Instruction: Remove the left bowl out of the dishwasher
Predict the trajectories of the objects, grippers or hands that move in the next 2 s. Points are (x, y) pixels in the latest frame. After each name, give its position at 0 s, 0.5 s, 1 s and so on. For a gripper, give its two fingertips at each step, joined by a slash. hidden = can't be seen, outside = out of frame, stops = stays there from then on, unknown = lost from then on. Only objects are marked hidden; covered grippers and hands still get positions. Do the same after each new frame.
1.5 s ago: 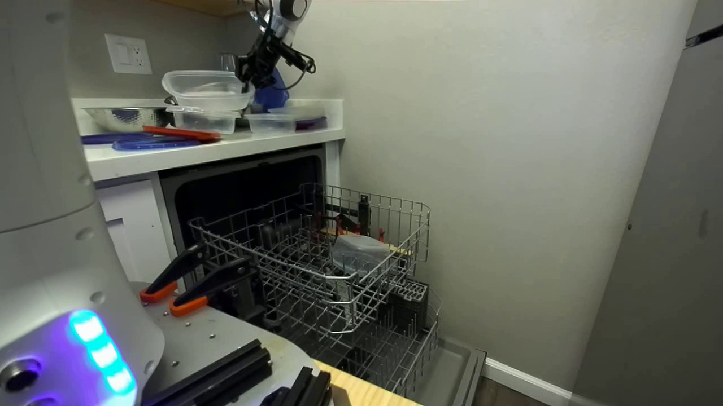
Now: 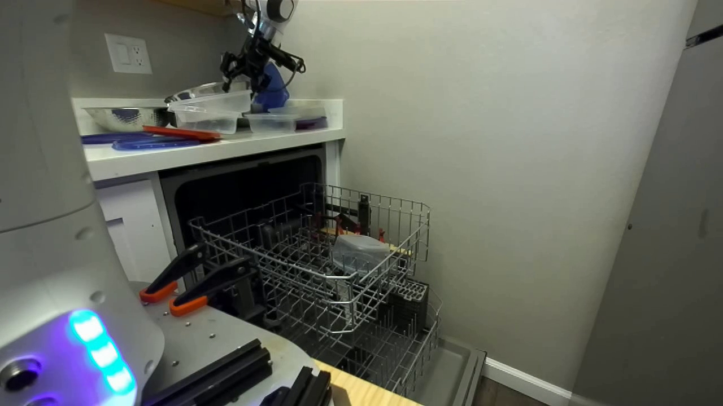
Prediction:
gripper: (247, 102)/(226, 92) (252, 98)/(226, 86) (258, 74)/(231, 63) (269, 59)/(240, 51) (273, 58)/(244, 51)

